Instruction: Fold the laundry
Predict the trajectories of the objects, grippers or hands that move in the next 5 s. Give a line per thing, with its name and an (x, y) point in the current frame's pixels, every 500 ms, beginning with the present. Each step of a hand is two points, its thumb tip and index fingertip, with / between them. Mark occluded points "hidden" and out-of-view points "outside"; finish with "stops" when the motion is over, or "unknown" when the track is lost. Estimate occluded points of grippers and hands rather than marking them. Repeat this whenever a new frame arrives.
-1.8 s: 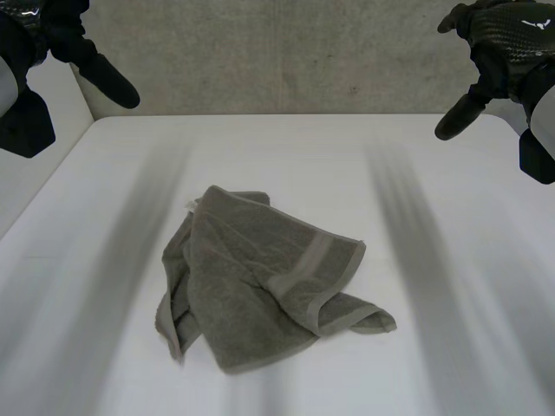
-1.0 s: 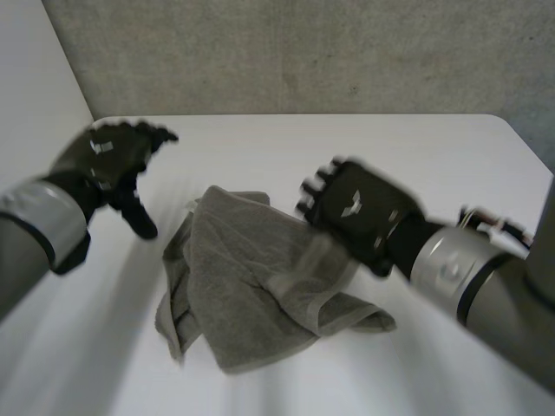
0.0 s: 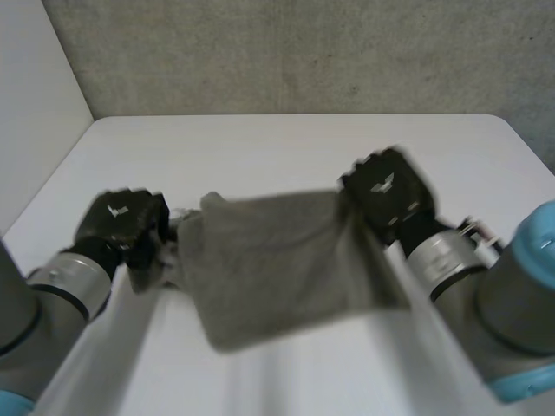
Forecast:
gray towel: (273, 260) (290, 244) (290, 224) (289, 228) (289, 228) (289, 228) (288, 227) (287, 224) (296, 218) (313, 210) (330, 202)
left robot hand: (147, 264)/(166, 234) (162, 227)/(173, 211) (154, 163)/(160, 151) (166, 196)/(160, 131) (135, 250)/(154, 172) (140, 244)/(158, 168) (147, 248)/(165, 175) (157, 246)/(177, 178) (164, 239)/(181, 182) (168, 229)/(181, 188) (172, 219)/(181, 194)
right robot hand: (372, 232)/(346, 196) (404, 208)/(398, 185) (433, 203)/(409, 133) (422, 312)/(384, 239) (408, 284)/(392, 257) (411, 281)/(388, 247) (403, 282)/(388, 257) (411, 243)/(398, 217) (426, 215)/(407, 184) (444, 193)/(416, 156) (463, 171)/(424, 128)

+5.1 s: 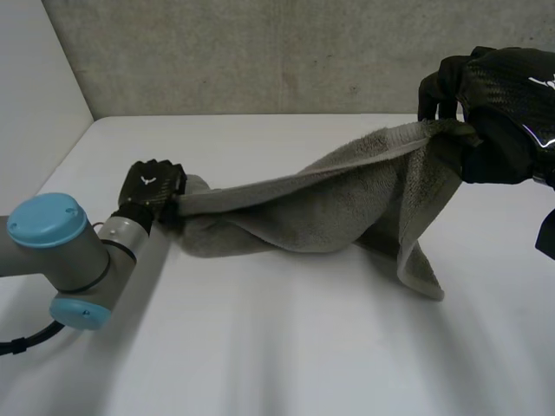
gray towel: (334, 200) (303, 133) (272, 66) (259, 60) (274, 146) (286, 215) (285, 215) (283, 218) (283, 217) (284, 216) (282, 199)
left robot hand: (173, 217)/(181, 195) outside outside outside outside (126, 264)/(139, 237) (125, 271)/(139, 244) (127, 284)/(146, 252) (128, 292)/(156, 244) (129, 276)/(148, 242) (97, 226)/(111, 198)
right robot hand: (467, 166)/(426, 122) outside outside outside outside (469, 270)/(447, 237) (471, 267)/(456, 241) (470, 269)/(454, 243) (470, 269)/(454, 243) (469, 270)/(453, 243) (486, 235)/(470, 205)

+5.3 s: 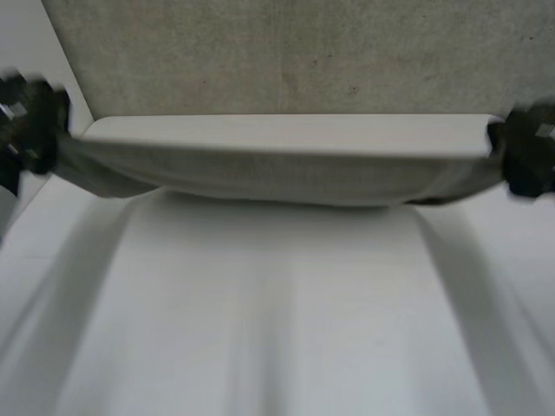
gray towel: (277, 174) (274, 115) (271, 56) (288, 137) (305, 218) (313, 235) (317, 224) (319, 225) stops
left robot hand: (48, 166)/(63, 134) outside outside outside (88, 245)/(102, 237) (113, 207)/(126, 193) (142, 186)/(155, 168) (148, 196)/(162, 166) (144, 208)/(160, 159) (140, 221)/(158, 152) (140, 227)/(158, 149)
right robot hand: (512, 182)/(495, 148) outside outside outside (518, 248)/(493, 235) (505, 219)/(485, 200) (491, 200)/(475, 176) (489, 212)/(475, 188) (494, 233)/(480, 208) (499, 253)/(484, 228) (437, 263)/(422, 240)

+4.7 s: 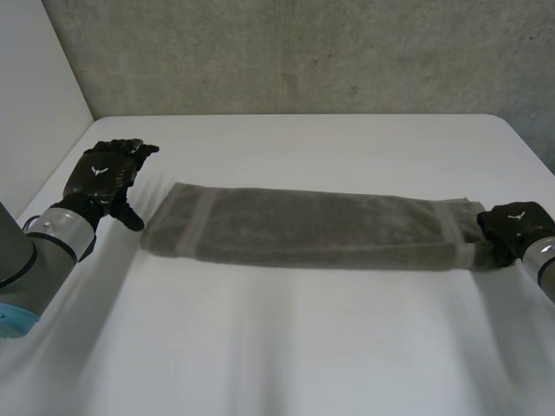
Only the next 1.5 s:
right robot hand: (501, 261)/(486, 236) (395, 264)/(379, 243) (288, 267)/(272, 250) (225, 269)/(208, 254)

